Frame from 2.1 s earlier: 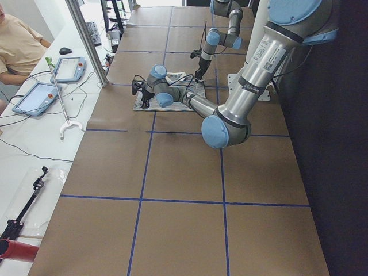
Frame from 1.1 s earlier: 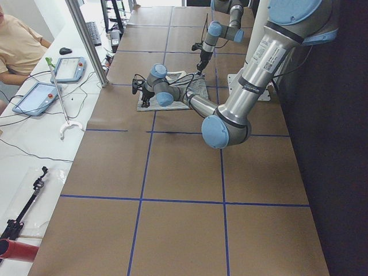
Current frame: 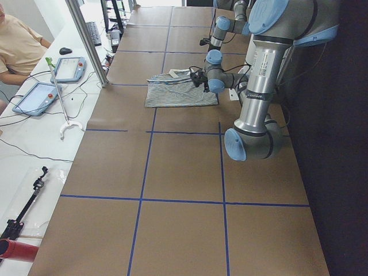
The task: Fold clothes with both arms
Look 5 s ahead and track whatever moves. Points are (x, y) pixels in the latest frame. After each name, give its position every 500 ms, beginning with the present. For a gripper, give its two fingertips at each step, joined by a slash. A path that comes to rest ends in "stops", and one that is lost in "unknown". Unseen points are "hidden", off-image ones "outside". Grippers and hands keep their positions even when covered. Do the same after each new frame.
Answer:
robot's left gripper: (204, 92)/(201, 85) (214, 101)/(210, 95) (215, 103)/(212, 99) (217, 105)/(214, 101) (218, 105)/(215, 102) (217, 102)/(217, 102) (219, 91)/(219, 91) (201, 80)/(200, 80) (172, 87)/(172, 87) (155, 98)/(155, 97) (150, 98)/(149, 93)
robot's right gripper: (207, 72)/(207, 72) (207, 72)/(207, 72) (207, 72)/(207, 72) (207, 72)/(207, 72) (207, 72)/(207, 72) (207, 71)/(207, 71) (212, 66)/(212, 66) (200, 57)/(200, 57) (175, 61)/(175, 61) (151, 74)/(154, 73) (142, 69)/(151, 67)

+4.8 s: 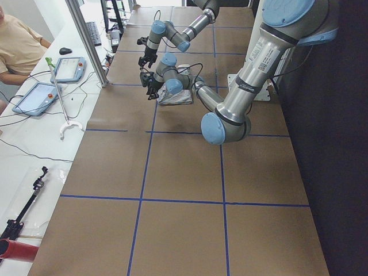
robot's left gripper: (149, 100)/(148, 96) (158, 91)/(157, 89) (168, 89)/(168, 89) (161, 94)/(161, 94) (143, 95)/(143, 95) (134, 106)/(134, 106) (117, 133)/(117, 132) (102, 156)/(102, 156) (109, 178)/(110, 176) (143, 205)/(150, 187) (156, 203)/(164, 184)
robot's right gripper: (142, 71)/(149, 69) (145, 67)/(153, 65) (147, 65)/(155, 63) (149, 65)/(156, 63) (150, 66)/(158, 63) (152, 53)/(158, 50) (155, 33)/(158, 28) (160, 14)/(161, 8) (171, 10)/(171, 5) (175, 11)/(174, 6) (175, 11)/(174, 6)

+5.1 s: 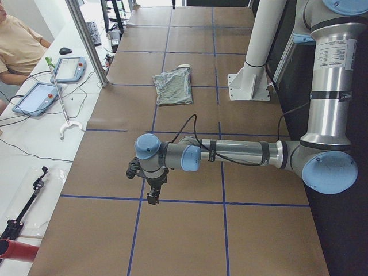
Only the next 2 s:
robot's left gripper: (157, 201)/(165, 183) (160, 200)/(168, 182) (163, 205)/(168, 185) (158, 211)/(163, 190) (149, 215)/(156, 194)

